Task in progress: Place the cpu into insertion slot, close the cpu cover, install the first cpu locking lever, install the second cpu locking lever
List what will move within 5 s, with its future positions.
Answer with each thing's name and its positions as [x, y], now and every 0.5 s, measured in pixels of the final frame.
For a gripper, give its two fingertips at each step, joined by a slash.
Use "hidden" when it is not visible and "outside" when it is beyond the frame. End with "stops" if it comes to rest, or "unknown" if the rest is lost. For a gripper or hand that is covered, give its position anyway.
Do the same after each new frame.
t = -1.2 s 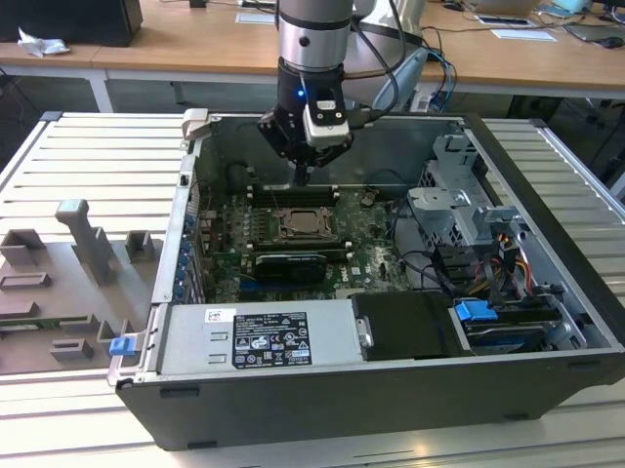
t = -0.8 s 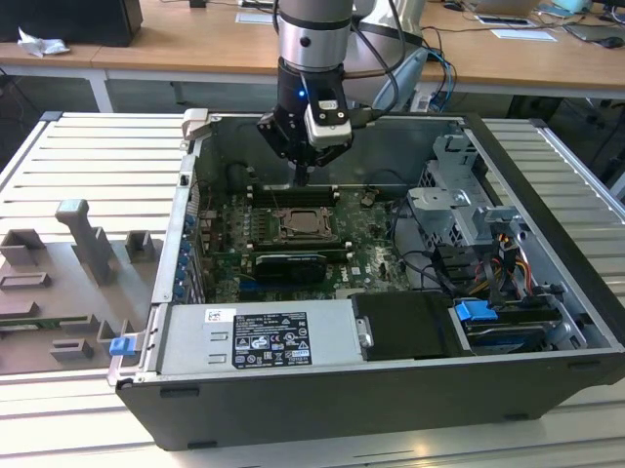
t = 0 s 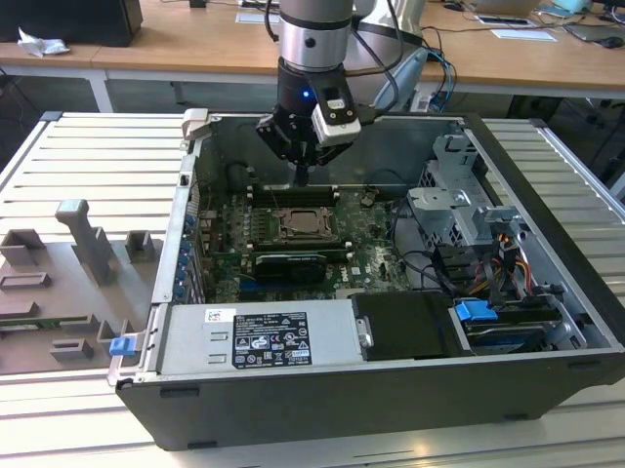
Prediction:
gripper: [302, 187]/[302, 187] [302, 187]/[302, 187] [302, 187]/[302, 187] [302, 187]/[302, 187] [302, 187]/[302, 187] [295, 188]/[294, 188] [283, 189]/[282, 190] [268, 193]/[268, 193] [263, 194]/[263, 194] [259, 193]/[258, 193] [259, 191]/[259, 191]

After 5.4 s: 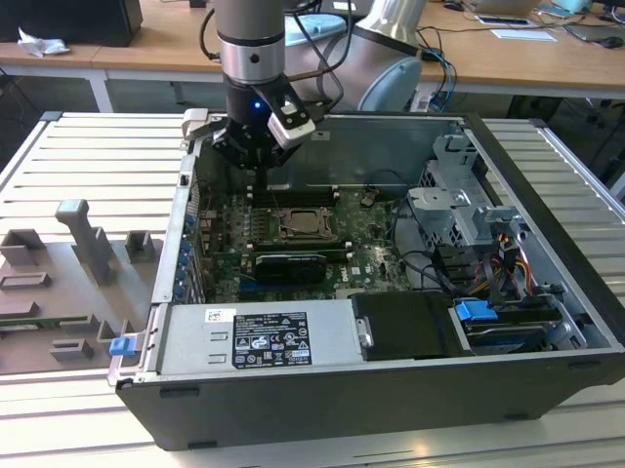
first metal CPU locking lever: [275, 201] [284, 201] [292, 200] [299, 200] stops
gripper: [263, 190]/[263, 190] [273, 190]/[272, 190] [284, 191]/[283, 191] [288, 187]/[287, 187] [290, 189]/[289, 189] [293, 190]/[293, 191] [295, 191]/[294, 191] [296, 191]/[296, 191] stops

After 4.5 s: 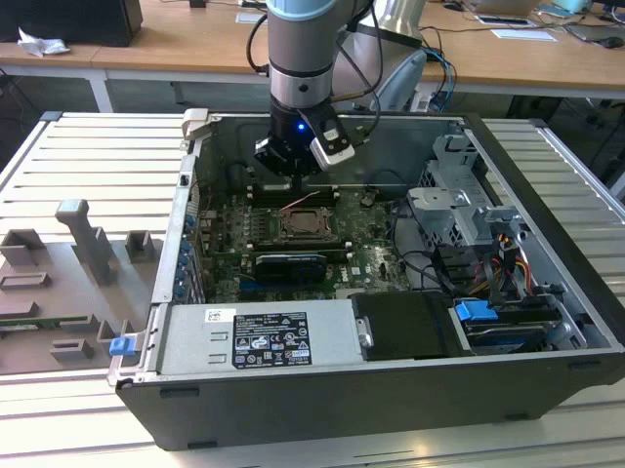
gripper: [297, 193]/[296, 193] [300, 194]/[299, 194] [302, 195]/[302, 195] [304, 196]/[304, 196] [305, 197]/[305, 197] [308, 198]/[307, 198] [311, 199]/[310, 199] [312, 201]/[312, 201] [312, 203]/[312, 203] stops

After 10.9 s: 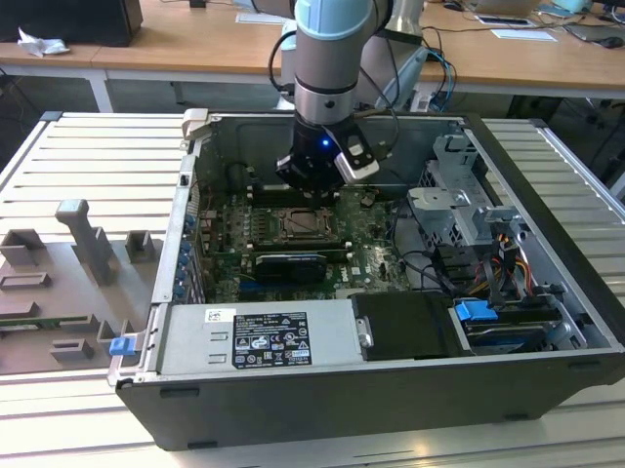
gripper: [316, 211]/[315, 211] [317, 200]/[316, 200] [317, 202]/[317, 202] [318, 206]/[317, 206] [319, 198]/[318, 198] [319, 202]/[319, 202] [319, 210]/[319, 210] [320, 213]/[319, 213] [320, 216]/[320, 216] [321, 221]/[321, 221] [319, 223]/[318, 223]

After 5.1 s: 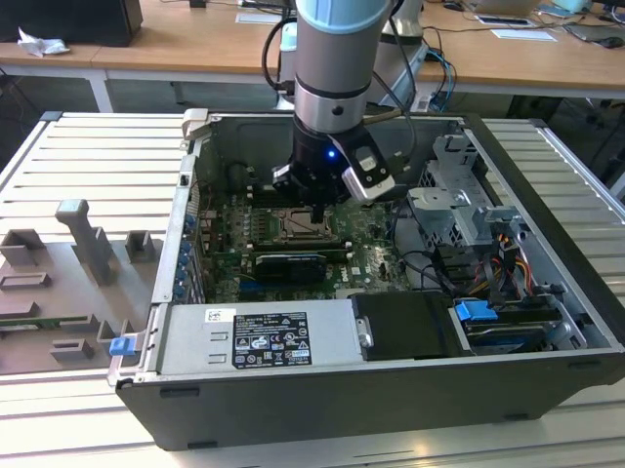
gripper: [318, 223]/[317, 223] [314, 225]/[313, 225] [306, 226]/[306, 226] [300, 229]/[300, 229] [297, 231]/[297, 231] [294, 231]/[294, 231] [292, 233]/[292, 233] [291, 236]/[291, 236] [290, 237]/[290, 237] [288, 239]/[288, 239] [285, 239]/[284, 239]

